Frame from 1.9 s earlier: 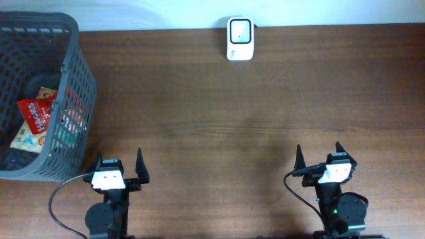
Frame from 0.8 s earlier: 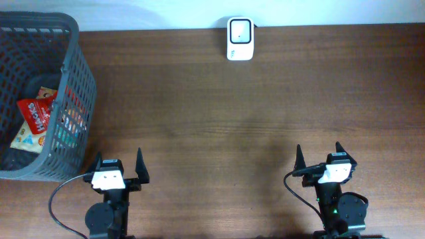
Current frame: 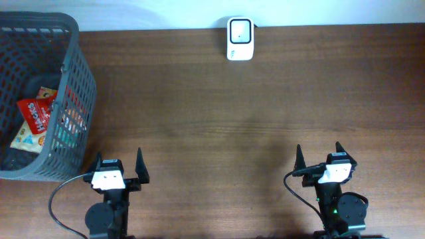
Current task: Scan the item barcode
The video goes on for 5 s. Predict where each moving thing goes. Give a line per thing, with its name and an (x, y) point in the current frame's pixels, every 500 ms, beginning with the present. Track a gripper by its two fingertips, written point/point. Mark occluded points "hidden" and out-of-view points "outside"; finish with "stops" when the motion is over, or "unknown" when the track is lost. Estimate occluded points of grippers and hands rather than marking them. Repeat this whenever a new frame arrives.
robot's left gripper: (101, 153)/(137, 149) (101, 153)/(137, 149) (101, 153)/(137, 149) (101, 153)/(137, 149) (101, 153)/(137, 149) (101, 153)/(137, 149) (101, 153)/(137, 149) (101, 153)/(137, 149) (101, 153)/(137, 149) (122, 139)/(161, 154) (100, 126)/(146, 142)

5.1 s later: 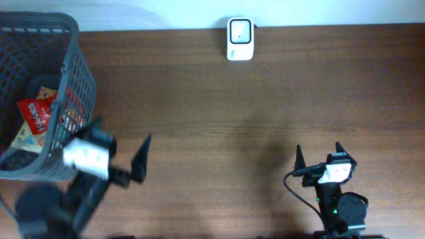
teal tissue pack: (65, 136) (65, 136) (65, 136) (65, 136) (64, 133) (62, 128) (62, 128) (62, 129) (61, 131) (62, 134) (67, 129)
orange tissue pack: (74, 119) (74, 119) (74, 119) (74, 119) (75, 116) (74, 110) (74, 110) (74, 110) (74, 110) (74, 112) (76, 102)
red Hacks candy bag: (46, 111) (46, 111) (46, 111) (46, 111) (48, 110) (47, 105) (47, 105) (46, 104) (41, 100) (39, 100) (37, 100)
pale yellow wipes packet: (39, 121) (39, 121) (39, 121) (39, 121) hidden (36, 116) (36, 116) (35, 115) (33, 115) (31, 114) (29, 113)
robot's left gripper: (101, 117)/(146, 132) (43, 45)/(93, 43) outside (13, 110)/(37, 90) (36, 117)/(59, 99) (43, 120)/(63, 104) (34, 127)/(61, 108) (40, 126)/(65, 109) (55, 119)/(55, 119) (40, 134)/(69, 115) (61, 130)/(74, 121)

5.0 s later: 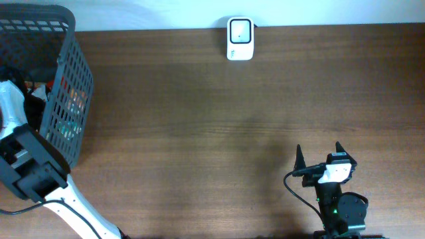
teal tissue pack: (67, 129) (69, 122) (31, 76) (86, 36) (219, 97) (212, 117) stops
orange tissue pack: (76, 102) (77, 98) (77, 98) (77, 98) (77, 98) (77, 98) hidden (77, 98) (77, 98) (77, 98) (68, 90)
robot's left gripper: (61, 130)/(74, 121) (67, 125)/(67, 125) (23, 77)/(23, 77) (84, 35)/(84, 35) (214, 91)/(214, 91) (196, 94)/(216, 100) outside/(38, 19) (4, 102)/(27, 84) (49, 89)/(70, 78) (63, 102)/(80, 93) (76, 104)/(76, 103)

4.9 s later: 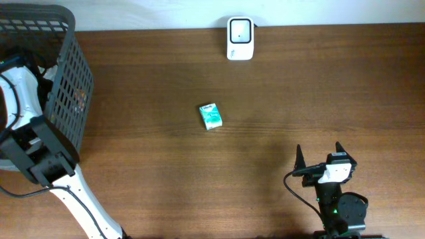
orange tissue pack: (77, 100) (34, 51) (81, 20) (199, 76) (233, 125) (237, 141) stops
red Hacks candy bag: hidden (36, 101) (36, 101) (36, 101) (36, 101) (36, 101) (36, 101) (36, 101) (36, 101) (36, 99) (25, 73)
robot's left gripper: (78, 105)/(78, 105) (33, 52)/(34, 52) (69, 21)/(69, 21) (205, 79)/(206, 79) (214, 107)/(230, 112) (102, 21)/(144, 23) outside (9, 106)/(38, 84) (23, 110)/(50, 91) (42, 100)/(45, 98) (27, 89)/(28, 88)

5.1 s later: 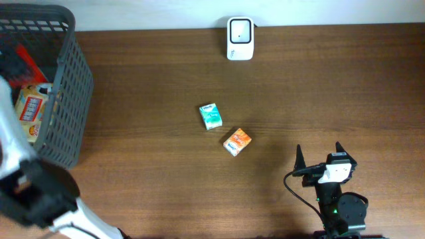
red Hacks candy bag: (22, 66) (73, 28) (214, 108) (225, 121) stops
pale yellow wipes packet: (29, 113) (29, 113) (29, 113) (29, 113) (29, 113) (29, 113) (29, 113) (29, 113) (29, 113) (29, 112) (23, 84)
robot's left gripper: (3, 68)/(4, 68) (77, 29)/(79, 29) (211, 101)/(212, 101) (202, 94)/(218, 96) (30, 29)/(73, 18) outside/(10, 60) (8, 115)/(42, 103) (28, 127)/(61, 120) (26, 128)/(55, 123) (41, 131)/(44, 131) (38, 102)/(38, 102)

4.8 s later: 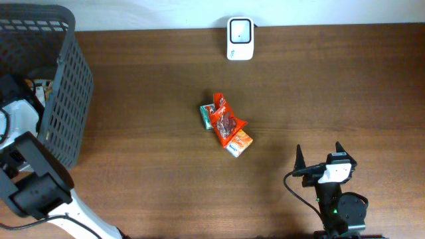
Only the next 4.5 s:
pale yellow wipes packet: (29, 110) (14, 46) (120, 40) (212, 81) (214, 89) (204, 80) stops
robot's left gripper: (46, 127)/(46, 127) outside (119, 47)/(119, 47) (214, 104)/(214, 104) (214, 99)/(228, 104) (166, 64)/(194, 74) (80, 64)/(120, 62) (135, 66)/(171, 67) (198, 92)/(229, 97) (204, 119)/(232, 119)

